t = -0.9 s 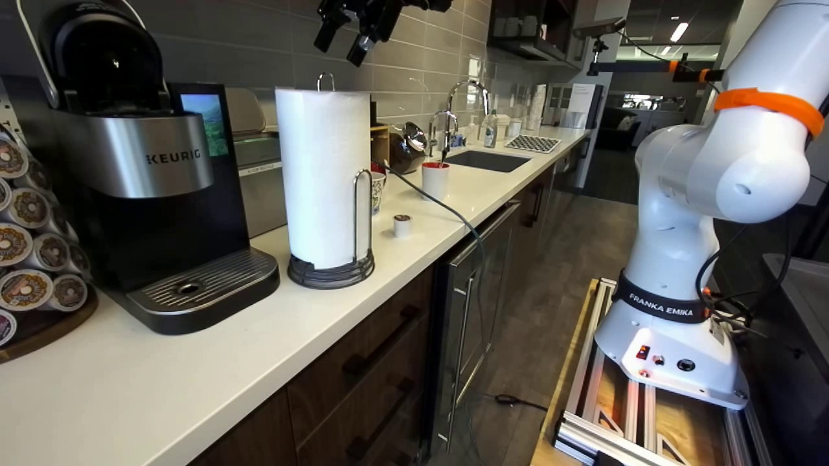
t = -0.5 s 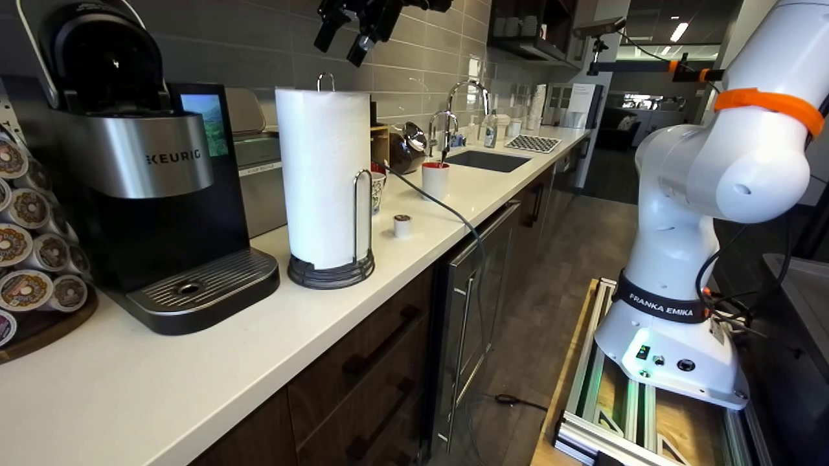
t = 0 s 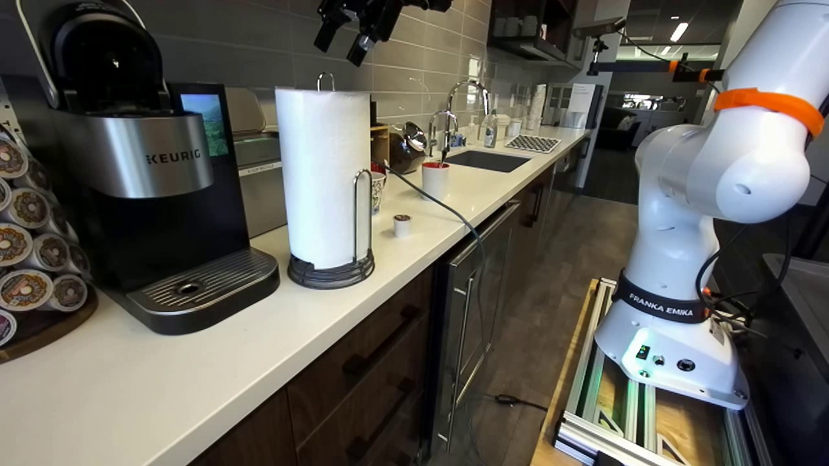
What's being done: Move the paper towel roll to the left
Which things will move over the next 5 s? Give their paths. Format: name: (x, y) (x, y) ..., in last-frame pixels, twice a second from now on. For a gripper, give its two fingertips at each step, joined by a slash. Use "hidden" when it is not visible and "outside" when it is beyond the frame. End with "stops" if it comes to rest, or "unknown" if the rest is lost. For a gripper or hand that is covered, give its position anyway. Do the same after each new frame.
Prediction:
gripper: (321, 49)/(353, 63) (321, 49)/(353, 63) (322, 51)/(352, 65) (322, 53)/(350, 67) (326, 59)/(354, 75) (321, 71)/(347, 86) (315, 73)/(328, 81) (319, 80)/(322, 82) (324, 78)/(339, 86) (330, 82)/(332, 84) (333, 77)/(336, 78)

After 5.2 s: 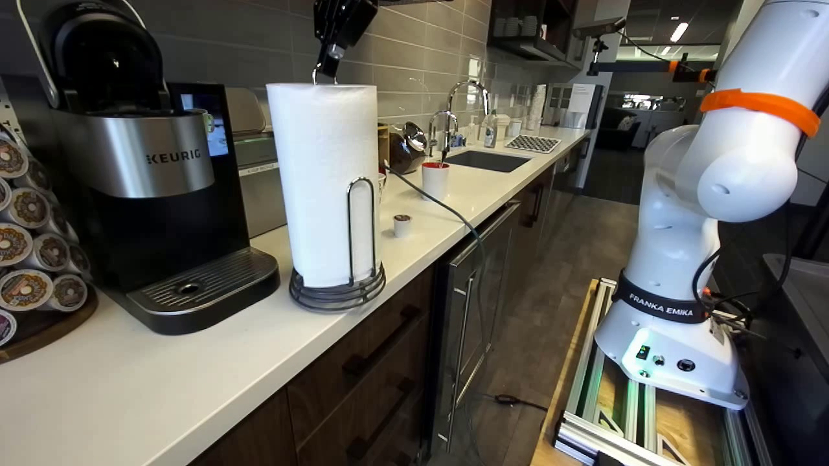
white paper towel roll on wire holder: (329, 194) (291, 198) (307, 205) (309, 209) (311, 213) (266, 233) (168, 217) (71, 223) (9, 269) (1, 267) (19, 295)
gripper: (325, 74)/(328, 75) (283, 62)/(284, 62) (302, 47)/(303, 47) (304, 16)/(307, 16) (304, 26)/(307, 26) (269, 50)/(274, 52) outside outside outside outside outside

